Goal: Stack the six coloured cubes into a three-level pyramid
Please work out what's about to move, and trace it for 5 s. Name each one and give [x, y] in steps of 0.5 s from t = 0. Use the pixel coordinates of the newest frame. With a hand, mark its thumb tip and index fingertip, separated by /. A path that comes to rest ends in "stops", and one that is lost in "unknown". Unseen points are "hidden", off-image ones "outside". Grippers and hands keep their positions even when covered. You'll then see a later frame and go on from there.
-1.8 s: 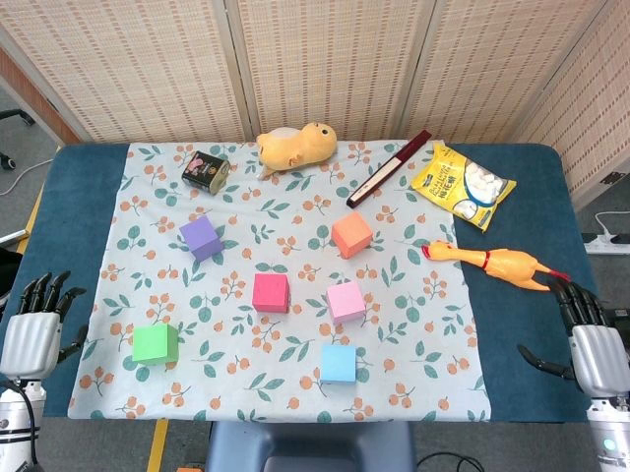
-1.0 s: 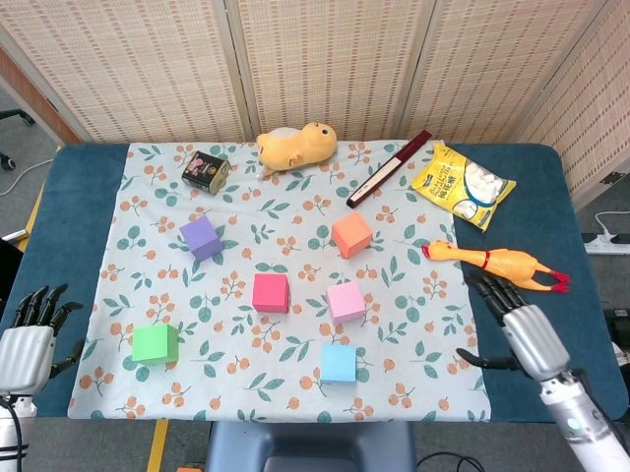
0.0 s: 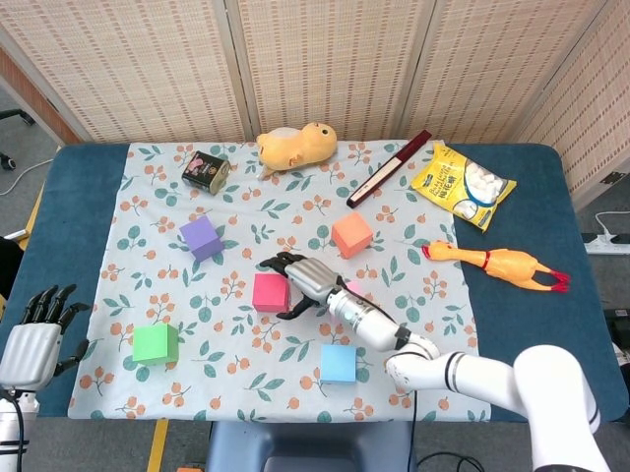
red cube: [271, 293] [271, 292] [273, 286] [277, 271] stops
purple cube: [201, 239] [201, 239] [201, 239] [201, 239] [201, 239] [201, 239] [201, 239] [201, 239] [201, 239] [204, 244] [224, 261]
left robot hand: [87, 340]/[89, 307] [83, 341]/[86, 308] [82, 342]/[85, 308] [85, 340]/[87, 307] [88, 335]/[91, 302] [130, 291]/[136, 258] [173, 257]/[178, 216] [197, 252]/[201, 206] [200, 252]/[201, 215] [200, 260]/[206, 222] [215, 277]/[231, 240]
right robot hand: [278, 316]/[260, 265] [267, 312]/[251, 266] [273, 305]/[255, 267] [276, 290]/[262, 252] [271, 295]/[252, 239] [342, 284]/[324, 216] [416, 299]/[408, 224] [447, 317]/[445, 240] [449, 321]/[447, 245] [454, 326]/[453, 249] [456, 330]/[456, 254]

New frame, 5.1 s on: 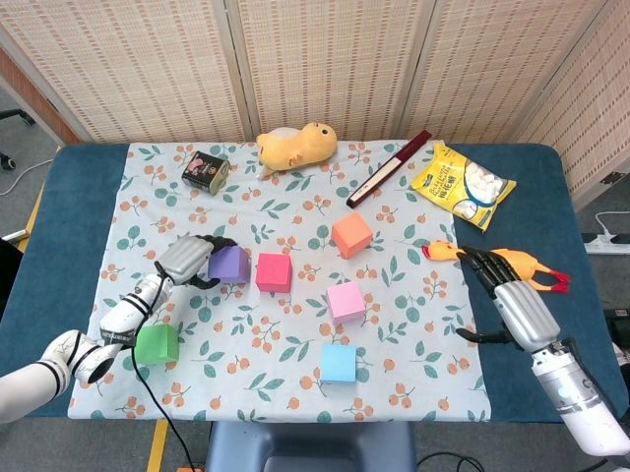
purple cube: [228, 265] [237, 265] [240, 269] [242, 271] stops
left robot hand: [219, 280]/[236, 244] [229, 281]/[246, 246] [233, 284]/[250, 248] [235, 286]/[252, 250] [237, 287]/[255, 250] [237, 287]/[257, 247] [238, 285]/[256, 248] [238, 285]/[256, 250] [239, 286]/[257, 251] [240, 287]/[258, 251] [230, 287]/[249, 246]
right robot hand: [457, 330]/[457, 255] [461, 331]/[463, 256] [465, 330]/[467, 255] [465, 330]/[468, 255] [467, 330]/[470, 254] stops

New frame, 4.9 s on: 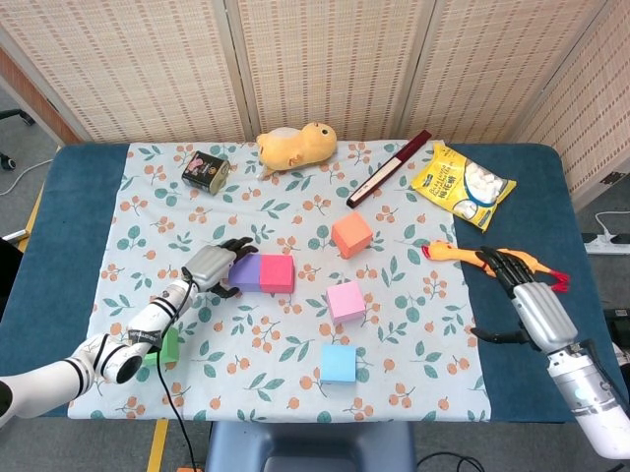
pink cube: [345, 302] [345, 302] [345, 302] [345, 302] [345, 302] [327, 283] [317, 277] [308, 273] stops
left robot hand: [238, 289]/[258, 249] [198, 280]/[212, 234] [160, 310]/[171, 268] [160, 318]/[172, 276] [163, 321]/[175, 279] [161, 322]/[172, 279] stops
right robot hand: [471, 329]/[475, 254] [468, 335]/[470, 259] [415, 342]/[396, 278] [366, 324]/[341, 265] [349, 321]/[327, 271] [325, 299]/[312, 262] [315, 293]/[303, 254] [306, 289]/[295, 248] [304, 291]/[290, 241] stops

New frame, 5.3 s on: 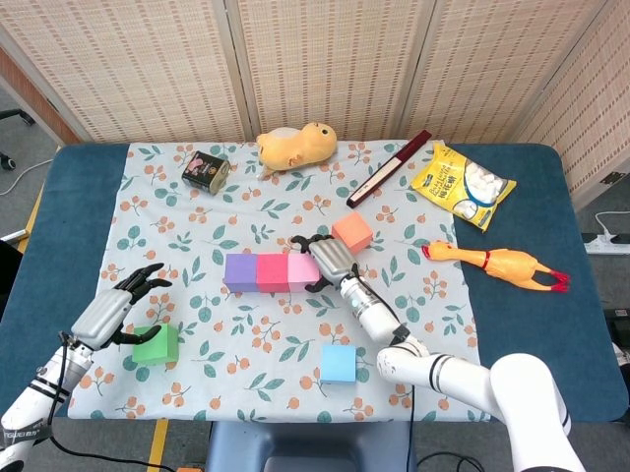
left robot hand: [160, 326]/[171, 284] [160, 326]/[171, 284] [160, 327]/[171, 285] [160, 328]/[172, 285] [160, 328]/[172, 285] [160, 328]/[171, 285] [159, 328]/[170, 286] [157, 328]/[167, 284] [143, 334]/[154, 290] [131, 352]/[140, 307] [142, 355]/[152, 309]
right robot hand: [306, 287]/[290, 240] [303, 289]/[289, 242] [302, 290]/[288, 244] [301, 289]/[288, 245] [299, 288]/[286, 245] [298, 289]/[285, 244] [296, 288]/[282, 240] [298, 286]/[284, 231] [340, 284]/[329, 223] [423, 291]/[418, 223] [431, 309]/[424, 240]

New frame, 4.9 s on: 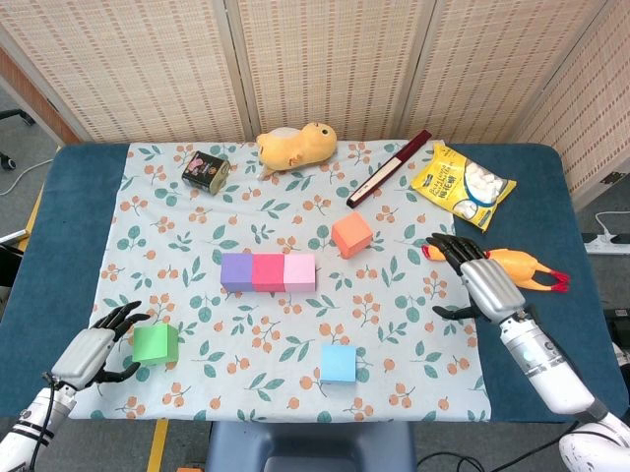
left robot hand: [139, 363]/[150, 317] [155, 324]/[163, 277] [188, 293]/[200, 246] [213, 286]/[227, 238] [227, 288]/[243, 246] [232, 287]/[247, 251] stops
right robot hand: [433, 308]/[426, 240] [424, 312]/[414, 242] [433, 309]/[429, 238] [439, 307]/[438, 236] [441, 309]/[440, 239] [443, 309]/[443, 240] [443, 309]/[443, 240] [444, 309]/[445, 240] stops

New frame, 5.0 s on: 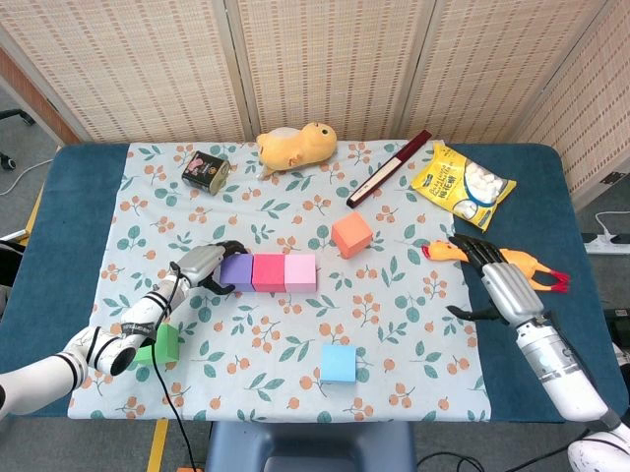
left robot hand: [234, 287]/[247, 253] [236, 286]/[250, 252] [238, 288]/[252, 251] [223, 285]/[236, 238] [205, 276]/[217, 230] [218, 270]/[227, 224] [222, 274]/[236, 228] [209, 268]/[217, 220] [158, 293]/[166, 249] [139, 343]/[149, 297] [136, 362]/[145, 309]
right robot hand: [447, 307]/[449, 239] [449, 307]/[451, 238] [451, 307]/[453, 238] [452, 307]/[455, 238] [453, 308]/[457, 239] [457, 307]/[461, 237] [457, 307]/[462, 237] [461, 306]/[467, 236] [472, 306]/[479, 235] [478, 309]/[486, 236] [472, 312]/[479, 239]

